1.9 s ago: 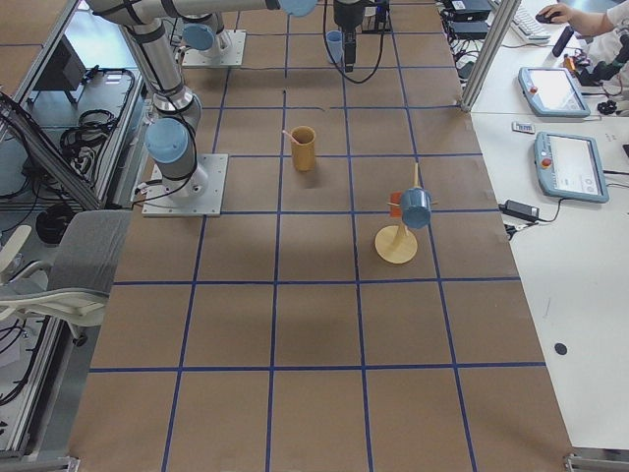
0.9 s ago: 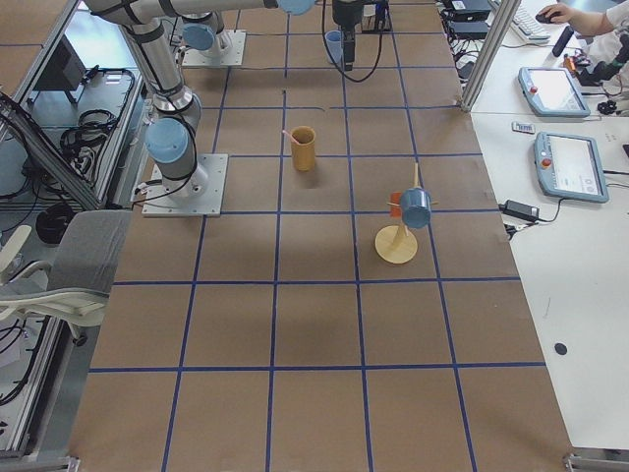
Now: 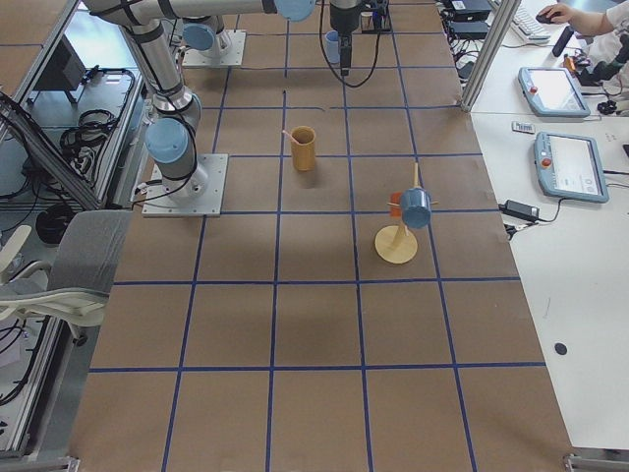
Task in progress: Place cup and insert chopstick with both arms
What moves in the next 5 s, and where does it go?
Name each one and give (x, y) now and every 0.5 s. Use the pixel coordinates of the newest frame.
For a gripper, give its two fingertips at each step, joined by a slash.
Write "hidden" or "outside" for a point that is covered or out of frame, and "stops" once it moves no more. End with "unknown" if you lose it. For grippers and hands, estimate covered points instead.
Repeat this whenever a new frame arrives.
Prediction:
robot's left gripper: outside outside outside outside outside outside outside (331, 14)/(333, 27) (329, 31)/(330, 44) (336, 36)/(336, 49) (335, 42)/(334, 53)
robot's right gripper: (343, 54)/(344, 75) (346, 48)/(347, 69) (346, 46)/(348, 67) (337, 55)/(349, 74) (330, 71)/(348, 87) (331, 80)/(351, 93) (326, 95)/(348, 107) (302, 114)/(325, 126) (292, 125)/(314, 137) (284, 129)/(305, 143) (281, 130)/(300, 144)

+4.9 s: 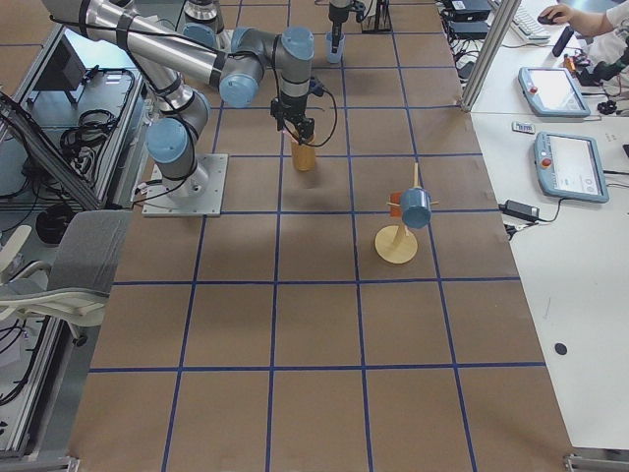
light blue cup: (335, 47) (336, 48) (342, 47) (346, 57) (349, 74) (351, 90) (351, 92) stops
pink chopstick: (295, 142) (295, 142) (295, 142) (295, 142) (295, 142) (295, 141) (297, 127) (299, 114) (315, 97) (336, 78) (349, 68)
robot's left gripper: (335, 41)/(334, 53) (335, 47)/(335, 48) (341, 44)/(341, 45) (352, 52)/(352, 53) (352, 74)/(352, 75) (352, 87)/(352, 88) (352, 90)/(352, 91) (361, 56)/(363, 66) (349, 5)/(351, 16) outside outside
robot's right gripper: (281, 130)/(301, 144) (281, 133)/(297, 144) (284, 138)/(293, 145) (285, 139)/(291, 144) (286, 141)/(288, 142) (288, 139)/(290, 140) (292, 127)/(294, 129) (289, 111)/(291, 113) (303, 95)/(304, 97) (326, 71)/(327, 72) (340, 53)/(342, 54)

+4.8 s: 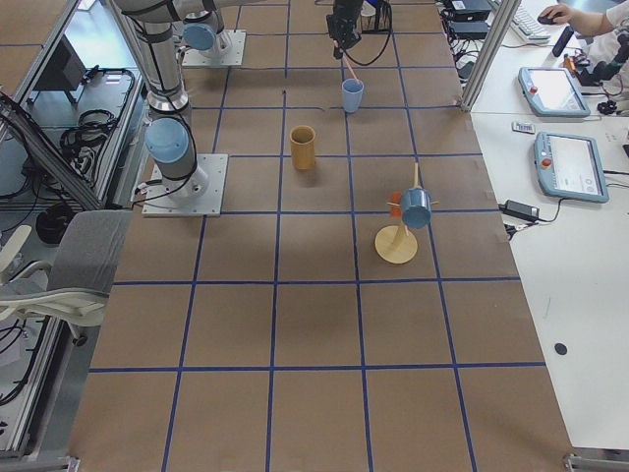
pink chopstick: (349, 67) (349, 69) (350, 71) (350, 73) (350, 81) (350, 85) (349, 88) stops
robot's right gripper: (336, 58)/(337, 59) (342, 50)/(343, 51) (340, 56)/(342, 57) (339, 62)/(341, 63) (340, 69)/(342, 70) (341, 75)/(342, 76) (341, 70)/(347, 75) (352, 54)/(363, 60) (368, 42)/(383, 54) (355, 48)/(364, 66) (346, 49)/(354, 68)

